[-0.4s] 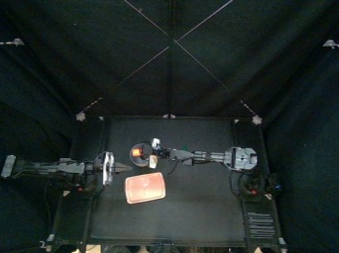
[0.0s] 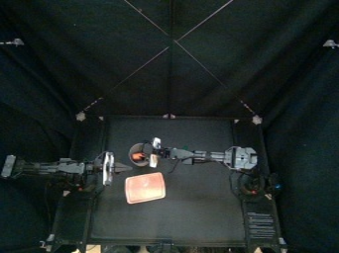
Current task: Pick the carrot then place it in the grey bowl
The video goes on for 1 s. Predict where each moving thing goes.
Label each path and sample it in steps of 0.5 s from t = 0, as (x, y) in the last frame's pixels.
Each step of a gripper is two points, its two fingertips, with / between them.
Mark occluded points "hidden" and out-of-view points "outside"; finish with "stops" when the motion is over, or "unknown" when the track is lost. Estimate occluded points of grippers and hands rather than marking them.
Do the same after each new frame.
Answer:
right gripper: (139, 159)/(141, 148) (157, 158)/(157, 146) (179, 174)/(179, 163)

